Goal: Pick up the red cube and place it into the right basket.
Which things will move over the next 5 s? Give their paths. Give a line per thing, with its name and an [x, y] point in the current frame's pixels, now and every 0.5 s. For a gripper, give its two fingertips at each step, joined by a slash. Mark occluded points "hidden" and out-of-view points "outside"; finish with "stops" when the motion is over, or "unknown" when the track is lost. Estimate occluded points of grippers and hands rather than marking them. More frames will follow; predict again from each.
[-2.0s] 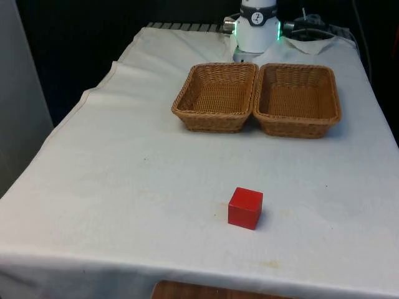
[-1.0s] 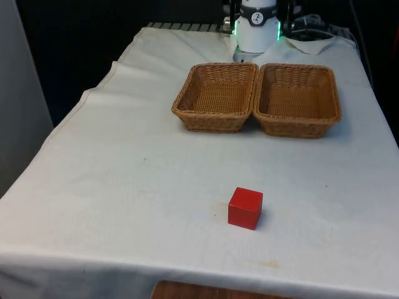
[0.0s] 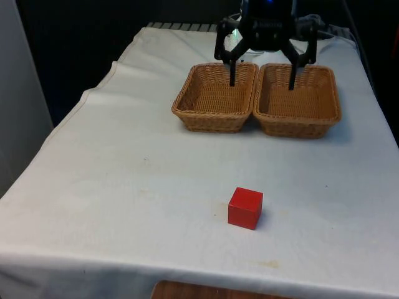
red cube: [245, 208] [245, 208] [245, 208] [245, 208] [245, 208] [245, 208] [245, 208] [245, 208] [245, 208] [247, 200] [253, 183]
black two-finger gripper: [232, 85]/[291, 89] [223, 115]/[280, 120] [219, 143]/[276, 148] [222, 164]/[279, 168] [227, 184]/[282, 187] [228, 195]/[282, 201] [227, 203]/[279, 210] [223, 205]/[273, 213] [226, 207]/[265, 214] [232, 202]/[263, 207] [237, 185]/[270, 190]

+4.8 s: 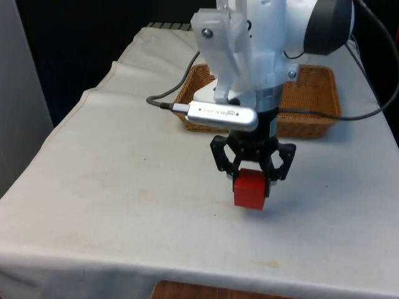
red cube: [250, 189] [257, 174] [266, 171] [273, 162] [275, 144] [280, 134] [285, 135] [285, 133] [280, 131] [269, 133] [258, 131]
black two-finger gripper: [234, 191]/[267, 196] [241, 178]/[274, 182] [249, 174]/[283, 179] [255, 165]/[290, 170] [257, 147]/[293, 151] [261, 138]/[298, 142] [266, 139]/[302, 144] [266, 136]/[303, 141] [261, 135]/[298, 139] [250, 137]/[286, 141] [241, 135]/[275, 139]

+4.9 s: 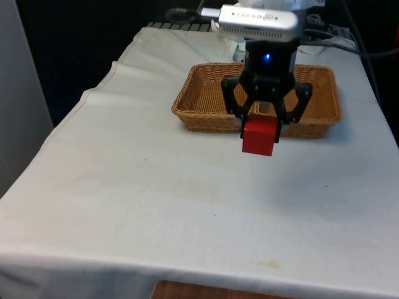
red cube: [259, 134] [253, 120] [247, 107] [243, 96] [247, 93] [249, 82] [251, 72] [252, 61] [254, 53] [251, 50] [247, 51]
black two-finger gripper: [242, 138]/[276, 142] [236, 124]/[270, 128] [229, 110]/[264, 115] [225, 99]/[260, 104] [230, 96]/[264, 101] [232, 86]/[265, 90] [233, 76]/[267, 79] [235, 66]/[268, 69] [237, 57]/[269, 59] [236, 54]/[266, 56] [232, 55]/[260, 57]

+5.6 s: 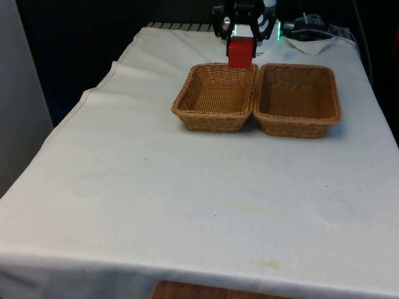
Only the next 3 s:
red cube: [241, 52] [233, 64] [226, 77] [223, 90] [222, 99] [221, 102] [221, 102]
black two-finger gripper: [228, 56]/[254, 57] [220, 67]/[245, 70] [214, 80]/[238, 83] [212, 93]/[235, 96] [208, 95]/[237, 99] [205, 91]/[241, 97] [212, 77]/[251, 82]

